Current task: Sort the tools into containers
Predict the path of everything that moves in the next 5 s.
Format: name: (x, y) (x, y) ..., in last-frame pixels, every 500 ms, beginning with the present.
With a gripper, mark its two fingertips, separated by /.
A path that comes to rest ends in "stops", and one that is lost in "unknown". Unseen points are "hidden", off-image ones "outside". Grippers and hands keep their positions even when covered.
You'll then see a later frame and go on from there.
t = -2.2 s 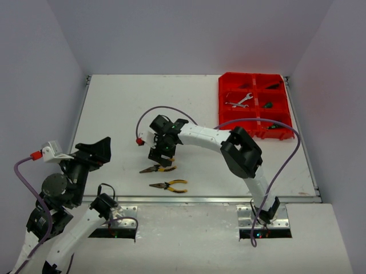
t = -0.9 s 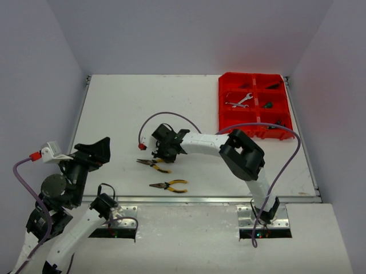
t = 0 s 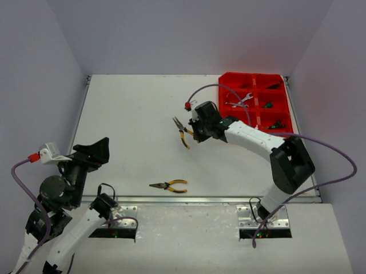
yellow-handled needle-nose pliers: (184, 132) (221, 113) (232, 103) (239, 111) hidden (247, 120) (245, 124) (246, 125) hidden (246, 126) (246, 126)
robot's left gripper: (90, 145)/(108, 138) (91, 145)/(109, 138) (90, 145)/(107, 139) (91, 145)/(108, 140) (91, 144)/(108, 140) (91, 144)/(108, 140) (91, 144)/(108, 140) (91, 144)/(108, 140) (90, 144)/(108, 139) (98, 141)/(117, 135) (100, 140)/(120, 134)
robot's right gripper: (195, 137)/(195, 137) (232, 119)/(232, 119) (244, 104)/(244, 104) (249, 106)/(249, 106) (258, 99)/(258, 99) (257, 116)/(257, 116) (255, 120)/(256, 118) (248, 108)/(258, 89) (169, 150)/(182, 134) (179, 185)/(185, 171) (180, 179)/(180, 177)

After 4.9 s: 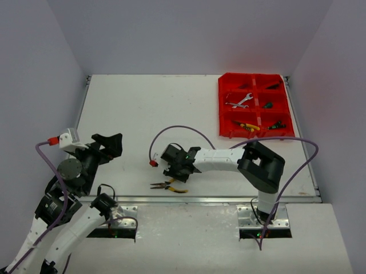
yellow-handled needle-nose pliers: (170, 186) (174, 179) (216, 137) (233, 126) (242, 123) (244, 126) (241, 123) stops
robot's left gripper: (100, 140)/(120, 135) (101, 140)/(120, 135) (101, 140)/(121, 135) (102, 140)/(122, 137) (100, 140)/(119, 138) (100, 141)/(119, 138) (99, 141)/(118, 138) (100, 140)/(120, 137) (111, 135)/(133, 130) (106, 135)/(128, 129) (101, 134)/(123, 127)
robot's right gripper: (180, 180)/(181, 176) (189, 170)/(189, 170) (231, 123)/(231, 123) (259, 115)/(259, 115) (257, 109)/(257, 109) (257, 117)/(257, 117) (254, 123)/(257, 113) (247, 106)/(262, 89) (245, 137)/(267, 137) (254, 148)/(276, 149) (254, 149)/(277, 150)

